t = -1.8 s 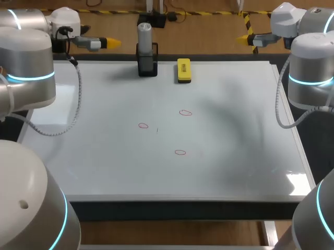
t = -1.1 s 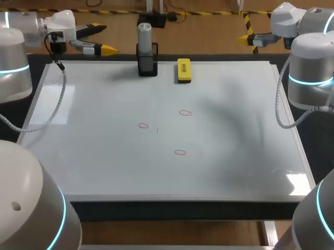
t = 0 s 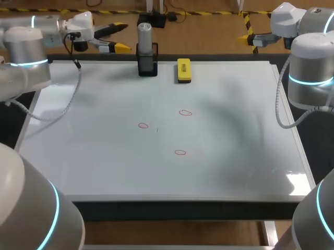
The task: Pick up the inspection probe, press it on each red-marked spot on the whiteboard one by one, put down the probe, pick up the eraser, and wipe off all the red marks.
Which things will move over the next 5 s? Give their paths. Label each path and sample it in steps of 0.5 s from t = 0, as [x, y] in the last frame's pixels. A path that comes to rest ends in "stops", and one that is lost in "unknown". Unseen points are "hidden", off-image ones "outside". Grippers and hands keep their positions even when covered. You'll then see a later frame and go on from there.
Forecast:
grey inspection probe: [146, 47] [146, 47] [146, 47] [146, 47] [146, 48] [145, 49] [145, 46] [145, 38] [144, 30] [140, 24] [127, 26]
robot's left gripper: [128, 35] [139, 35] [146, 34] [151, 35] [151, 35] [149, 35] [149, 31] [149, 22] [148, 12] [145, 2] [131, 6]

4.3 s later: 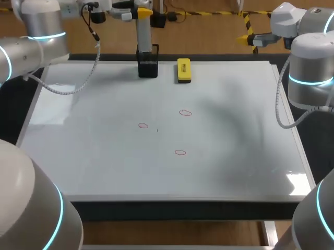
grey inspection probe: [144, 25] [133, 23] [119, 31] [109, 44] [103, 54] [100, 55] stops
robot's left gripper: [147, 6] [136, 2] [122, 12] [112, 26] [105, 36] [102, 36] stops
robot's right gripper: [253, 28] [253, 28] [253, 28] [253, 28] [253, 28] [253, 28] [245, 31] [229, 33] [215, 37] [211, 38] [211, 37]

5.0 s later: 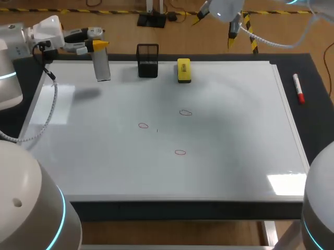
yellow whiteboard eraser: [184, 70] [184, 70] [184, 70] [184, 70] [184, 70] [185, 70] [187, 70] [198, 67] [221, 71] [243, 77] [258, 85]
robot's right gripper: [211, 37] [203, 46] [194, 60] [188, 66] [188, 71] [187, 70] [187, 71] [198, 69] [222, 71] [246, 80] [258, 86]

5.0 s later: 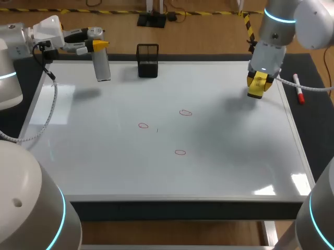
grey inspection probe: [100, 55] [101, 56] [107, 60] [124, 72] [135, 87] [138, 97] [139, 103] [140, 104] [140, 104] [140, 104] [133, 93]
robot's left gripper: [102, 36] [102, 36] [111, 43] [130, 54] [138, 70] [142, 81] [143, 86] [142, 87] [143, 88] [143, 89] [138, 80]

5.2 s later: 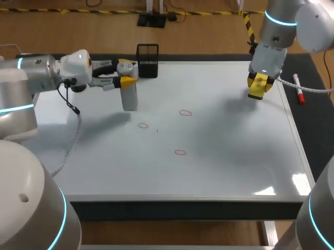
grey inspection probe: [128, 86] [110, 75] [94, 74] [86, 74] stops
yellow whiteboard eraser: [258, 86] [258, 86] [258, 86] [258, 86] [250, 88] [226, 95] [191, 106] [161, 114] [148, 118] [135, 122] [135, 124]
robot's left gripper: [132, 71] [112, 57] [93, 55] [86, 56] stops
robot's right gripper: [259, 87] [259, 87] [259, 87] [259, 87] [256, 88] [227, 96] [192, 106] [157, 115] [134, 121] [132, 123] [136, 125]

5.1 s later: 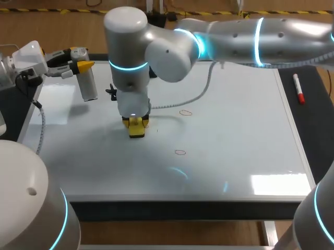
grey inspection probe: [85, 74] [85, 74] [85, 74] [85, 74] [85, 74] [85, 74] [85, 74] [85, 74] [88, 74] [103, 74] [117, 74]
yellow whiteboard eraser: [136, 124] [147, 122] [152, 117] [156, 112] [169, 104] [201, 96] [233, 95] [251, 97] [258, 97] stops
robot's left gripper: [86, 56] [86, 56] [86, 56] [86, 56] [85, 56] [85, 56] [86, 56] [86, 56] [86, 56] [92, 56] [120, 56]
robot's right gripper: [137, 125] [148, 123] [153, 122] [156, 114] [167, 105] [201, 96] [235, 96] [256, 99] stops

